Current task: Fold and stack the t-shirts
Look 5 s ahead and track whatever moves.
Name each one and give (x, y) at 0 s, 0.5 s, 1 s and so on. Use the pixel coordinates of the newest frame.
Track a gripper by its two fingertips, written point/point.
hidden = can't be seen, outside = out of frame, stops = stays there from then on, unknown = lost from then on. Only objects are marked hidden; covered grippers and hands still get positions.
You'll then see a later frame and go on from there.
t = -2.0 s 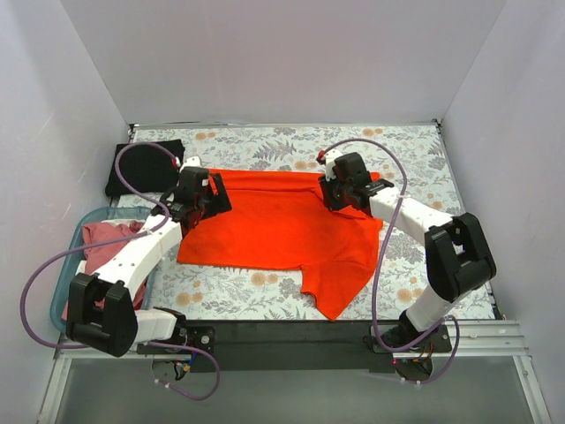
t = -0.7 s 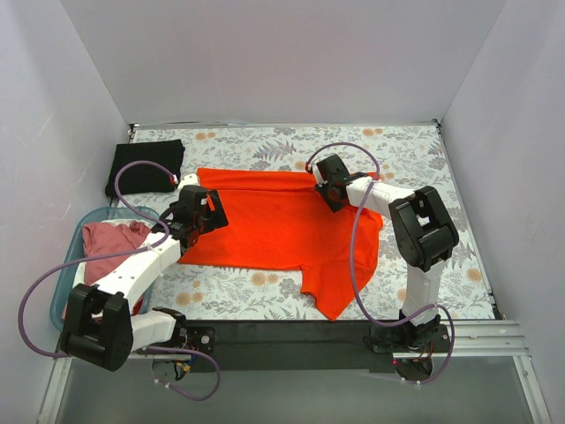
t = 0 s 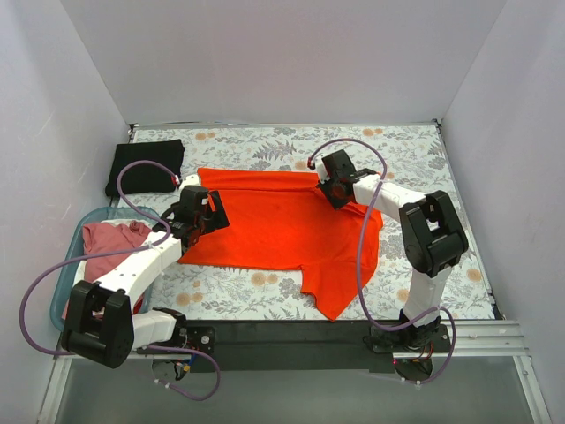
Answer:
robot's left gripper: (199, 225)/(224, 217) (200, 225)/(225, 218) (200, 226)/(225, 219) (200, 227)/(225, 219) (201, 227)/(225, 219) (201, 227)/(225, 220) (202, 228)/(226, 221) (202, 228)/(226, 221) (202, 229)/(227, 222) (205, 230)/(229, 223) (273, 206)/(289, 199)
robot's right gripper: (336, 203)/(336, 203) (333, 208)/(333, 208) (326, 206)/(331, 203) (320, 210)/(324, 208) (329, 202)/(332, 200) (329, 204)/(332, 202) (329, 203)/(329, 203) (327, 201)/(327, 201) (313, 204)/(318, 202) (336, 194)/(342, 194) (354, 205)/(361, 208)

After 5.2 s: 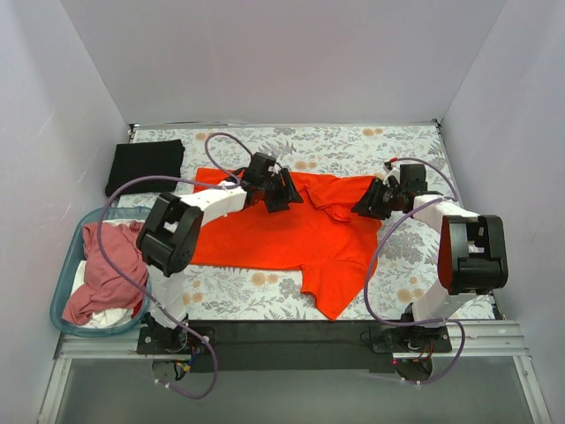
robot's left gripper: (289, 208)/(302, 201) (306, 211)/(318, 204) (316, 209)/(322, 205) (319, 207)/(321, 206) (310, 216)/(312, 215) (301, 198)/(303, 198) (293, 207)/(303, 205) (239, 179)/(253, 172) (217, 182)/(229, 175) (214, 181)/(226, 175) (214, 174)/(229, 167)
robot's right gripper: (352, 209)/(358, 212) (349, 207)/(355, 210) (349, 209)/(355, 212) (349, 209)/(355, 212) (349, 210)/(354, 213) (347, 214)/(351, 215) (353, 211)/(358, 213) (374, 180)/(380, 183) (370, 179)/(375, 183) (380, 178)/(380, 178) (382, 171)/(384, 173)

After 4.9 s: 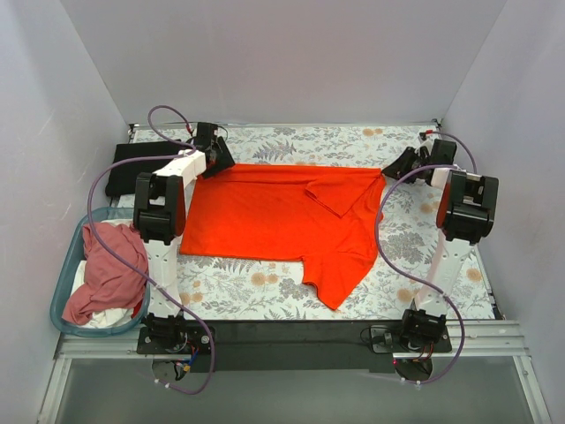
robot's left gripper: (214, 174)/(229, 166) (208, 166)/(227, 157) (199, 214)/(219, 206) (196, 213)/(216, 204) (197, 213)/(217, 204) (197, 213)/(217, 205) (197, 213)/(217, 205) (198, 215)/(217, 207) (201, 206)/(218, 198) (209, 177)/(223, 171) (212, 176)/(227, 170)
robot's right gripper: (383, 171)/(386, 172) (354, 178)/(358, 179) (341, 213)/(347, 216) (341, 208)/(346, 213) (339, 209)/(343, 213) (342, 210)/(342, 210) (345, 211)/(345, 211) (348, 213)/(348, 213) (364, 192)/(370, 195) (366, 185)/(370, 188) (378, 168)/(382, 171)

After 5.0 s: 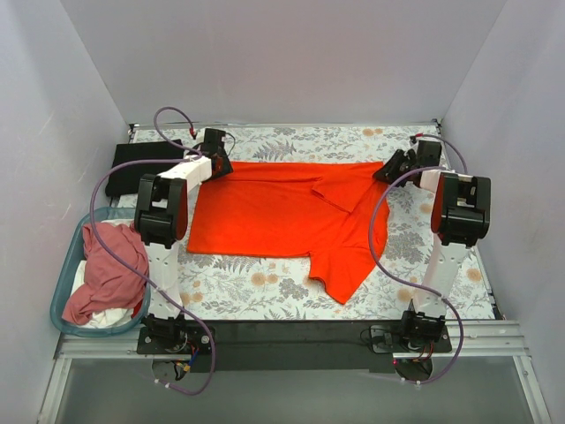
orange t-shirt: (296, 218) (307, 207) (307, 207) (307, 207) (307, 207) (307, 207) (308, 212) (307, 221) stops
robot's left gripper: (211, 178)/(224, 172) (215, 170)/(233, 162) (200, 211)/(221, 201) (195, 252)/(210, 243) (202, 250)/(211, 244) (205, 248)/(207, 247) (204, 250)/(206, 248) (197, 261)/(201, 258) (202, 189)/(212, 181) (204, 187)/(211, 182) (205, 188)/(209, 185)
robot's right gripper: (375, 175)/(379, 178) (381, 160)/(386, 163) (392, 202)/(401, 206) (387, 228)/(397, 232) (388, 232)/(399, 235) (374, 232)/(382, 235) (371, 238)/(378, 242) (381, 250)/(390, 256) (381, 194)/(387, 197) (373, 192)/(378, 196) (372, 192)/(376, 195)

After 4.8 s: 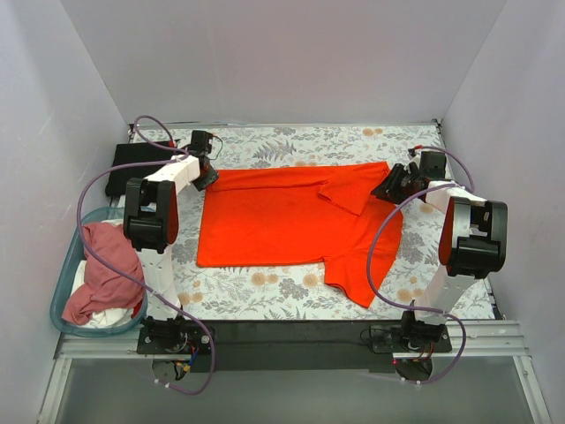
robot's left gripper: (204, 187)/(210, 183) (205, 188)/(207, 186) (205, 183)/(207, 182) (205, 183)/(207, 182) (205, 183)/(207, 182) (205, 184)/(207, 183) (205, 182)/(207, 181) (205, 182)/(207, 181) (205, 182)/(207, 181) (205, 180)/(207, 179) (204, 176)/(206, 175)
robot's right gripper: (372, 192)/(377, 195) (371, 192)/(376, 195) (367, 200)/(371, 203) (362, 200)/(367, 204) (359, 199)/(364, 203) (360, 196)/(363, 198) (361, 196)/(363, 198) (360, 194)/(363, 196) (362, 196)/(362, 196) (366, 193)/(366, 193) (372, 190)/(372, 190)

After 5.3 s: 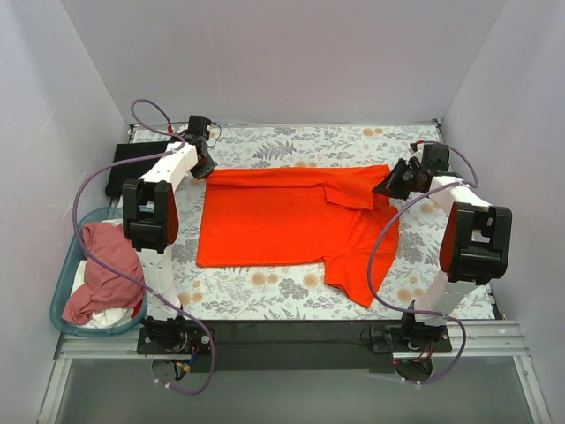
robot's left gripper: (204, 177)/(205, 176) (203, 178)/(205, 177) (203, 184)/(205, 183) (204, 192)/(206, 190) (202, 192)/(206, 190) (194, 189)/(208, 182) (206, 211)/(223, 204) (205, 219)/(221, 213) (209, 218)/(225, 212) (224, 212)/(241, 206) (222, 219)/(238, 213)
robot's right gripper: (374, 190)/(374, 190) (377, 187)/(377, 187) (379, 188)/(379, 188) (379, 197)/(379, 197) (351, 188)/(356, 188) (330, 203)/(334, 202) (331, 204)/(335, 203) (333, 205)/(333, 205) (324, 196)/(324, 196) (350, 196)/(354, 197) (391, 228)/(393, 231)

